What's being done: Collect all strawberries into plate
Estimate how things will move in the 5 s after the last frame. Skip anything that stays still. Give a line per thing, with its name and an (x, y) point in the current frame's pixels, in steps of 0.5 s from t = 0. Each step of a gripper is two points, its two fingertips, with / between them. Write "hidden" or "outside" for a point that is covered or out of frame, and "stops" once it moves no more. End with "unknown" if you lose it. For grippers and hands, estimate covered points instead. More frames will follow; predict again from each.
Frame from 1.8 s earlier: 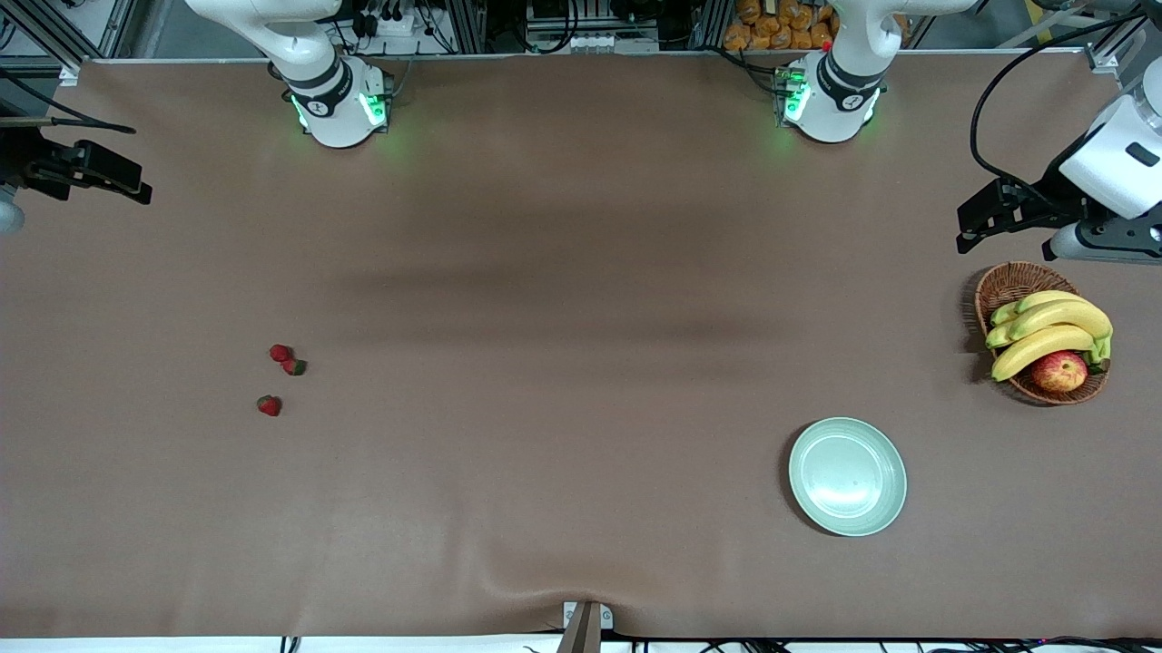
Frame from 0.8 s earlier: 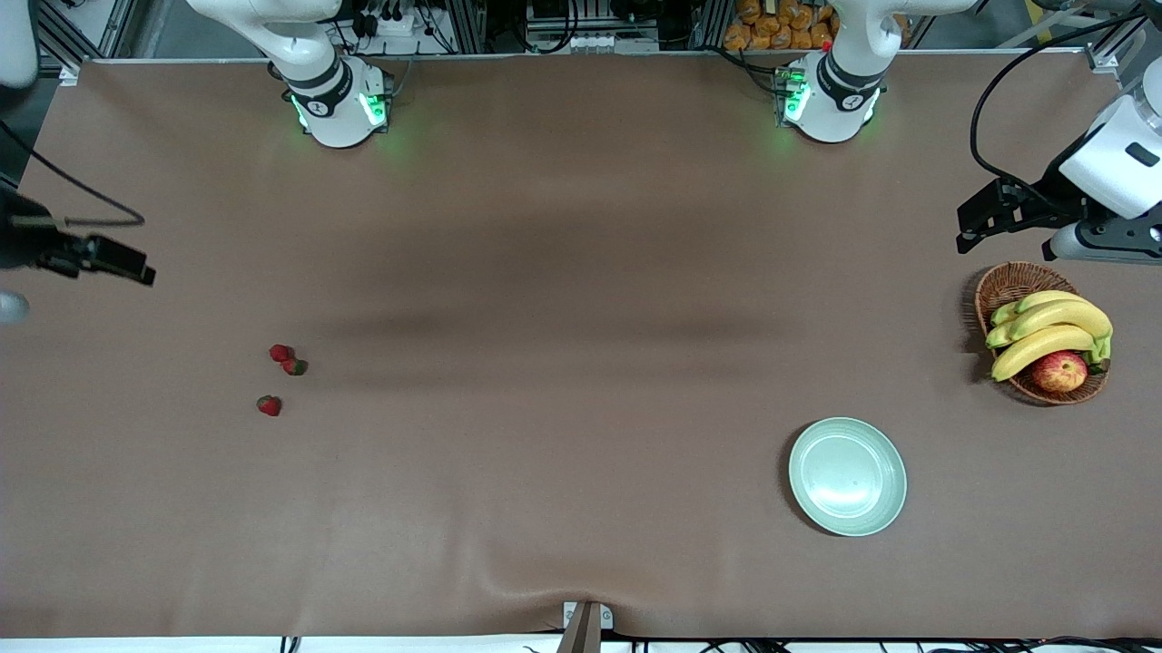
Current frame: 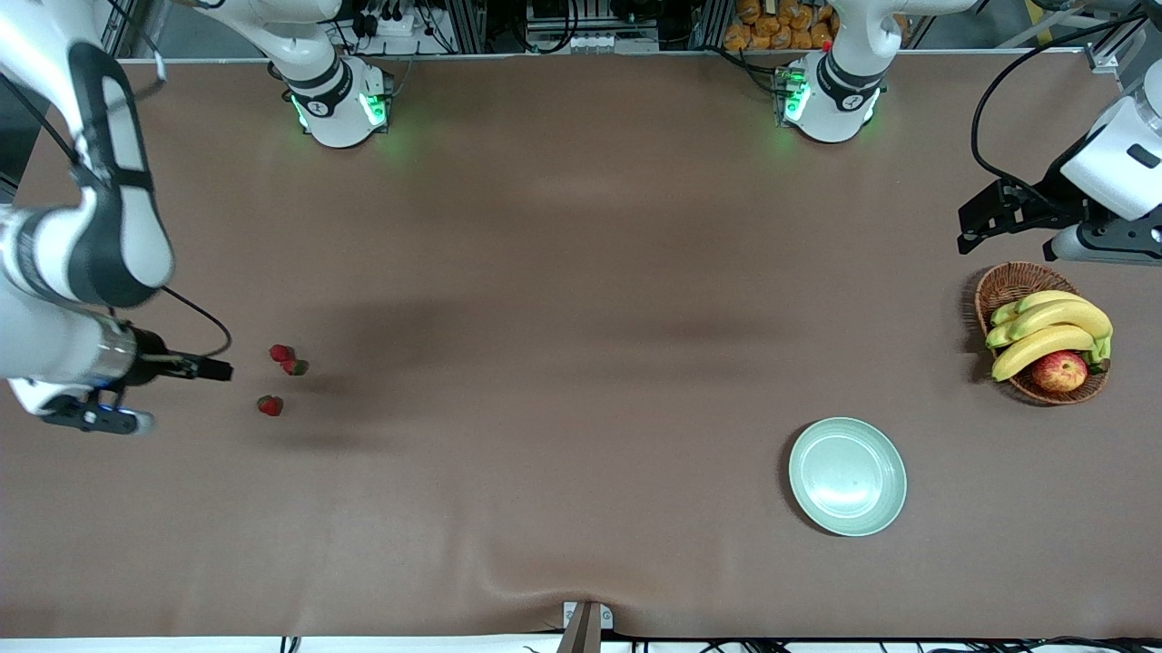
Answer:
robot's left gripper: (963, 250)/(1041, 255) (968, 252)/(1046, 256) (964, 262)/(1040, 263) (963, 263)/(1039, 264) (961, 266)/(1037, 267) (961, 298)/(1031, 295) (950, 334)/(1016, 330) (878, 333)/(941, 334) (758, 318)/(818, 317) (710, 339)/(766, 337) (695, 345)/(750, 343)
robot's right gripper: (175, 367)/(228, 374) (225, 403)/(272, 411) (231, 408)/(277, 416) (246, 406)/(281, 412) (258, 408)/(275, 410) (253, 414)/(269, 417) (282, 443)/(299, 443) (392, 423)/(408, 419) (502, 371)/(517, 364) (541, 344)/(556, 336) (552, 345)/(567, 337)

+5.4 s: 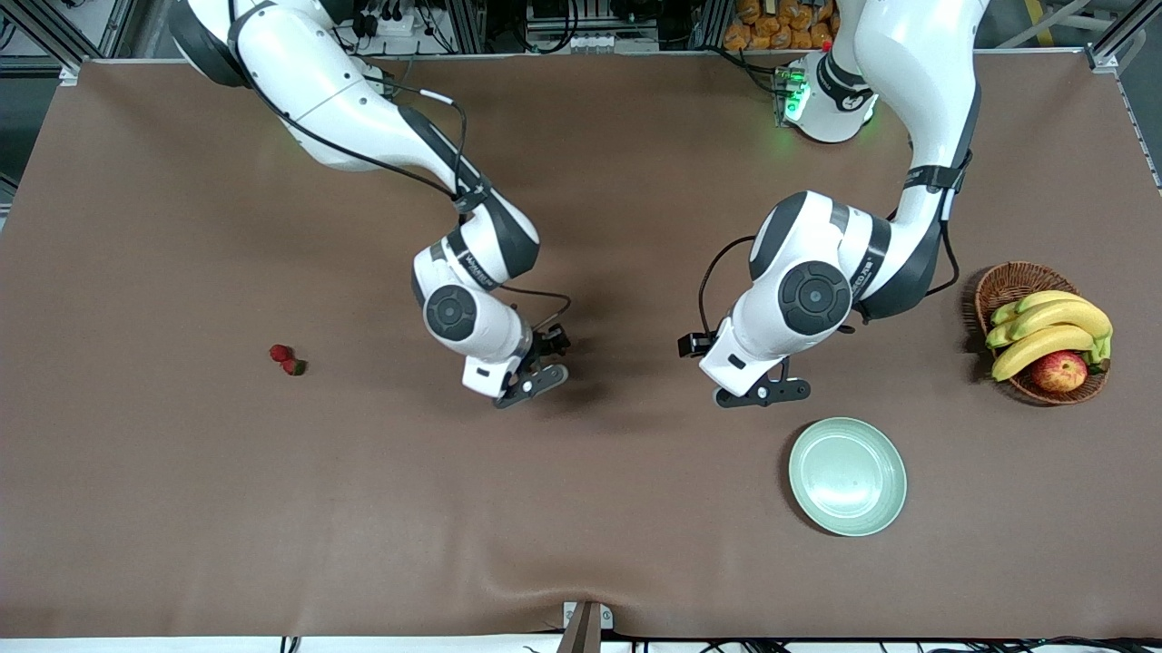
robot's left gripper: (693, 352)/(747, 346) (655, 364)/(705, 349) (575, 369)/(619, 347) (537, 363)/(576, 340) (533, 353)/(571, 330) (535, 354)/(572, 331) (541, 356)/(572, 337) (548, 352)/(564, 342) (550, 351)/(562, 344) (549, 357)/(561, 350) (622, 410)/(634, 399)
robot's right gripper: (531, 366)/(561, 351) (439, 397)/(486, 382) (322, 387)/(372, 380) (258, 384)/(306, 371) (255, 398)/(297, 371) (270, 390)/(307, 362) (277, 383)/(309, 358) (282, 379)/(303, 361) (284, 382)/(296, 371) (264, 415)/(278, 404) (334, 407)/(350, 400)

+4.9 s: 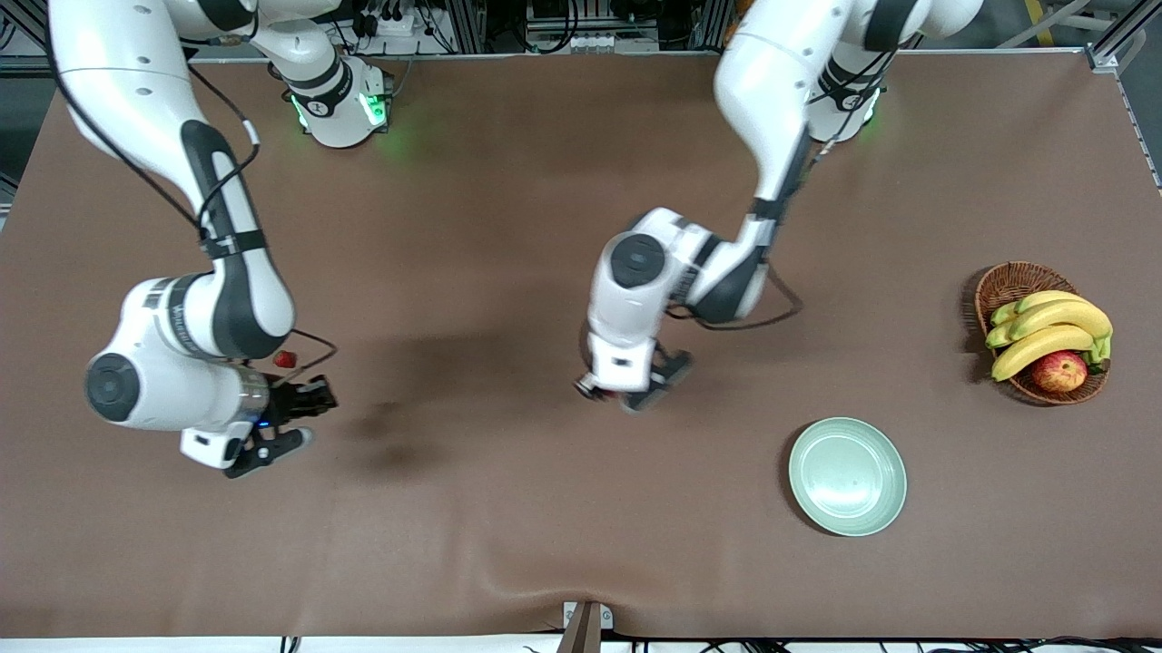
robot's left gripper: (604, 399)/(616, 389) (797, 484)/(802, 468) (870, 486)/(874, 470) (856, 474)/(860, 458) (824, 484)/(841, 438) (682, 424)/(716, 386) (566, 359)/(607, 336) (546, 354)/(587, 334) (531, 352)/(573, 335) (531, 352)/(566, 338) (543, 352)/(558, 346)
robot's right gripper: (321, 409)/(337, 401) (451, 367)/(467, 364) (525, 341)/(541, 338) (543, 343)/(559, 339) (531, 355)/(563, 347) (469, 375)/(515, 367) (332, 388)/(377, 387) (264, 377)/(310, 374) (249, 373)/(295, 368) (257, 369)/(296, 362) (266, 365)/(293, 361)

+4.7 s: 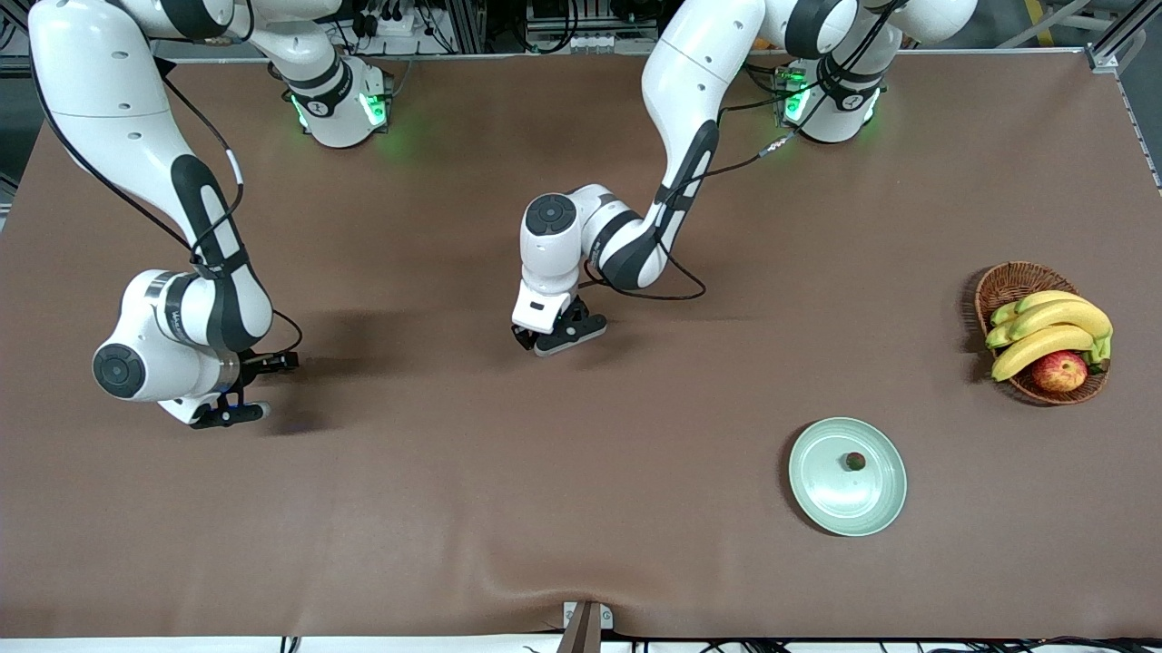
robot's left gripper: (538, 352)/(560, 342) (568, 373)/(583, 364) (738, 473)/(746, 457) (830, 489)/(833, 471) (813, 488)/(820, 459) (748, 482)/(768, 437) (707, 465)/(730, 422) (646, 436)/(667, 393) (567, 377)/(595, 342) stops
robot's right gripper: (263, 367)/(294, 362) (270, 364)/(291, 361) (259, 386)/(274, 382) (327, 399)/(343, 399) (463, 355)/(478, 358) (526, 344)/(541, 345) (543, 342)/(558, 342) (508, 361)/(553, 365) (394, 371)/(443, 384) (281, 326)/(338, 339) (123, 272)/(192, 275)

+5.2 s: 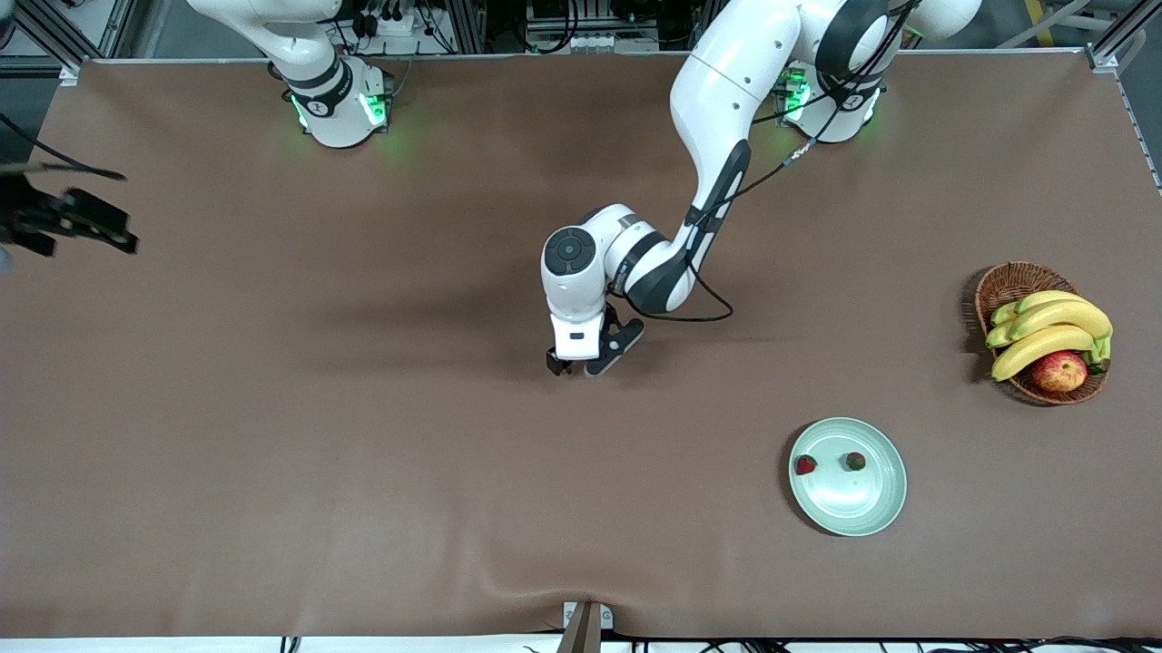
robot's left gripper: (567, 369)/(599, 338) (570, 362)/(591, 342) (575, 363)/(588, 351) (722, 468)/(728, 449) (855, 498)/(858, 477) (838, 506)/(844, 477) (847, 503)/(866, 455) (885, 429)/(924, 386) (907, 328)/(967, 299) (954, 264)/(1025, 254) (964, 217)/(1042, 224)
robot's right gripper: (60, 250)/(135, 247) (26, 223)/(102, 219) (27, 222)/(102, 218) (39, 209)/(112, 211) (39, 203)/(112, 206) (18, 198)/(95, 201) stops

